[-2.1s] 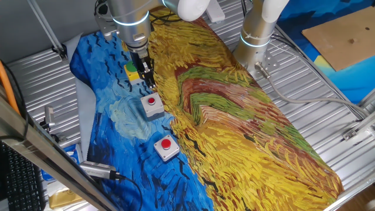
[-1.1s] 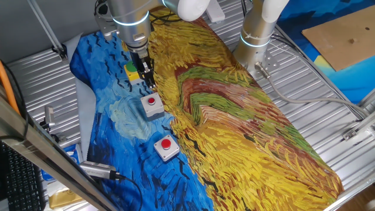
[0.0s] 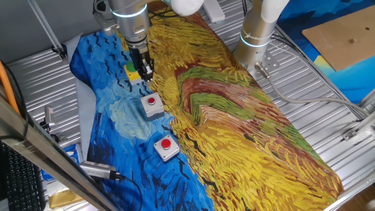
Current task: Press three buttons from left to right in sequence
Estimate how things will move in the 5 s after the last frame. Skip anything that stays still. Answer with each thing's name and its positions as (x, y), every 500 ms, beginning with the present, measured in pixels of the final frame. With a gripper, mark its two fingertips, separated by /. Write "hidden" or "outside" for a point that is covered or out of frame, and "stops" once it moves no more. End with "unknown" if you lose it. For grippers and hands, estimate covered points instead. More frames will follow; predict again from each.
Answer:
black two-finger gripper: (148, 82)/(151, 81) (147, 80)/(150, 79) (147, 80)/(150, 79) (147, 80)/(150, 79) (146, 78)/(149, 77) (140, 68)/(143, 67) (138, 63)/(141, 62) (138, 59)/(141, 58) (127, 51)/(130, 50) stops

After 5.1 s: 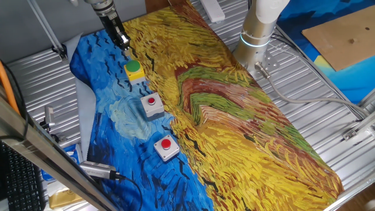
black two-finger gripper: (125, 50)/(128, 49) (125, 50)/(128, 49) (125, 50)/(128, 49) (125, 50)/(128, 49) (125, 51)/(128, 50) (126, 50)/(128, 49) (126, 47)/(129, 46) (128, 49)/(131, 48) (131, 54)/(134, 53) (133, 56)/(136, 55) (134, 57)/(137, 56)

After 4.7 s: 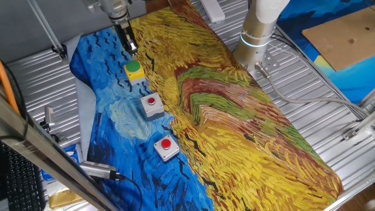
black two-finger gripper: (133, 56)/(136, 55) (134, 58)/(137, 57) (135, 62)/(138, 60) (134, 63)/(137, 61) (132, 61)/(135, 60) (131, 58)/(134, 57) (132, 63)/(134, 62) (132, 67)/(135, 66) (132, 71)/(135, 70) (132, 77)/(135, 76) (134, 83)/(137, 81)

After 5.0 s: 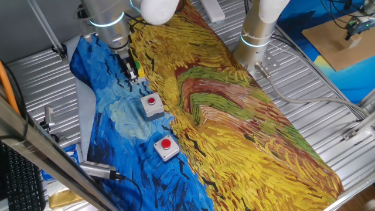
black two-finger gripper: (134, 83)/(137, 81) (131, 85)/(134, 84) (131, 86)/(134, 84) (132, 85)/(135, 84) (132, 85)/(135, 84) (133, 85)/(136, 84) (134, 84)/(137, 83) (139, 88)/(142, 87) (142, 92)/(145, 91) (143, 95)/(146, 94) (144, 98)/(147, 97)

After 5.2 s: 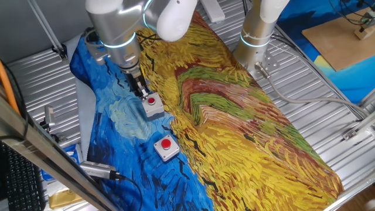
black two-finger gripper: (144, 99)/(147, 98) (146, 100)/(149, 99) (147, 101)/(150, 99) (148, 101)/(151, 100) (150, 102)/(153, 101) (150, 104)/(153, 102) (150, 100)/(153, 99) stops

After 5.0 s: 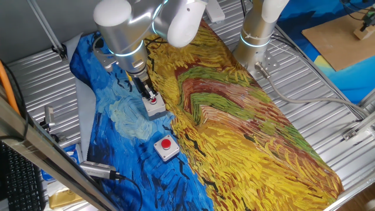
black two-finger gripper: (151, 100)/(154, 98) (151, 99)/(154, 98) (151, 99)/(154, 98) (151, 99)/(154, 98) (151, 100)/(154, 98) (151, 100)/(154, 98) (153, 99)/(156, 98) (159, 97)/(162, 96) stops

